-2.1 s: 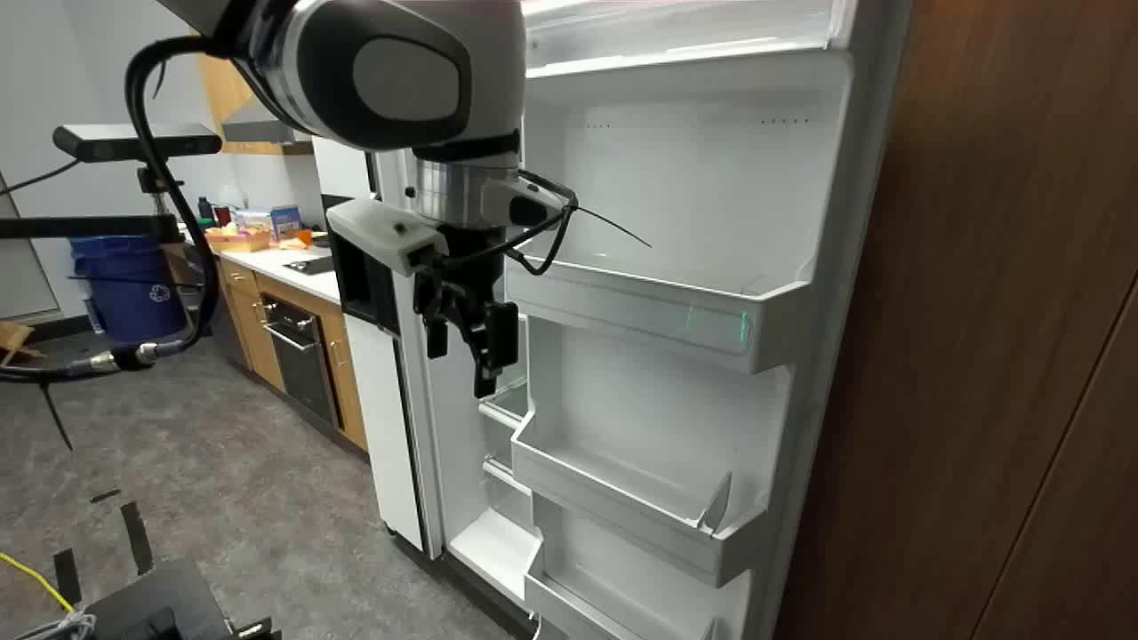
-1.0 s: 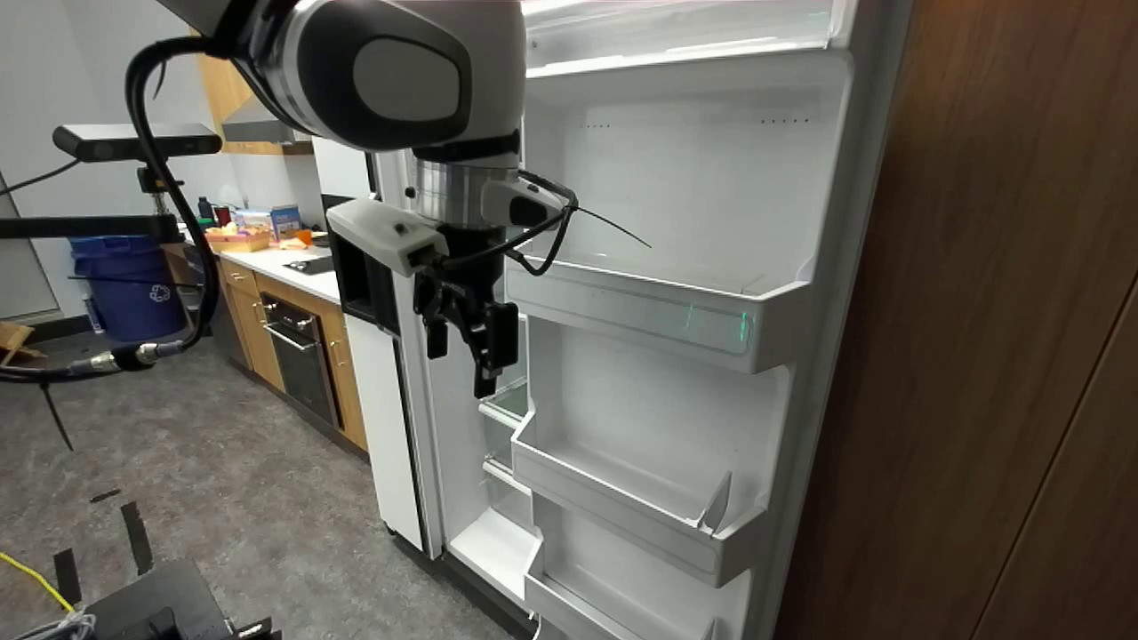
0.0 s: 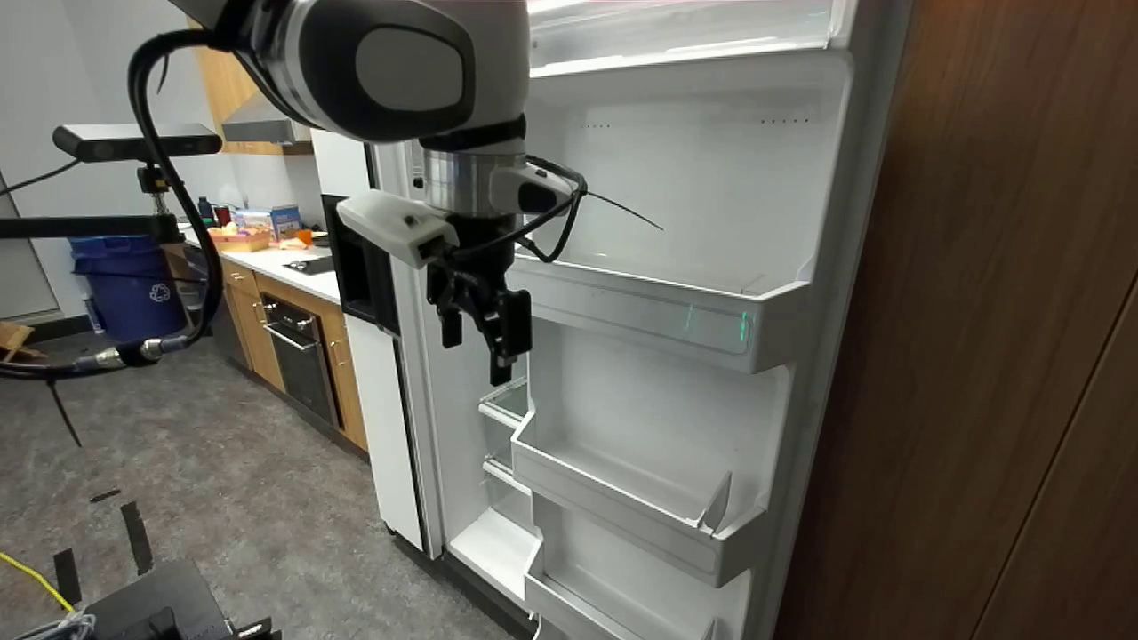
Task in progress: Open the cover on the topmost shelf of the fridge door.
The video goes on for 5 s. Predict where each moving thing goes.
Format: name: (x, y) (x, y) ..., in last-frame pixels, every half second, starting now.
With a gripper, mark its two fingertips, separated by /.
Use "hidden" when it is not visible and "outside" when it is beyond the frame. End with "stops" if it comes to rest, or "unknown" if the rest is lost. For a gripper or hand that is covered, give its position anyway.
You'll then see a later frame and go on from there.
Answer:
gripper: (500, 382)/(455, 348) (532, 319)/(483, 294) (541, 270)/(490, 249) (541, 270)/(490, 250) (570, 240)/(517, 225) (606, 182)/(550, 175) (639, 124)/(582, 126) (635, 110)/(613, 112) (619, 122)/(618, 122) (634, 73)/(634, 74) (642, 74)/(642, 74)

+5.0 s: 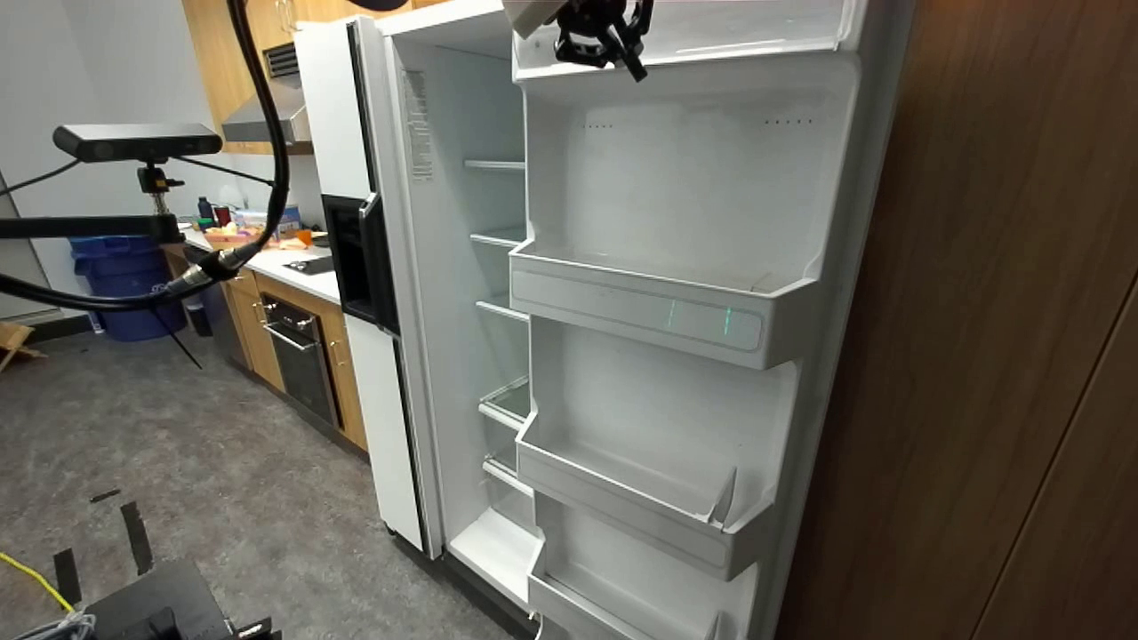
gripper: (642, 74)/(642, 74) (625, 27)/(624, 28) outside (600, 34)/(599, 35) (596, 96)/(595, 96) (579, 89)/(578, 90) (577, 79)/(577, 79) (574, 41)/(574, 42) outside outside outside

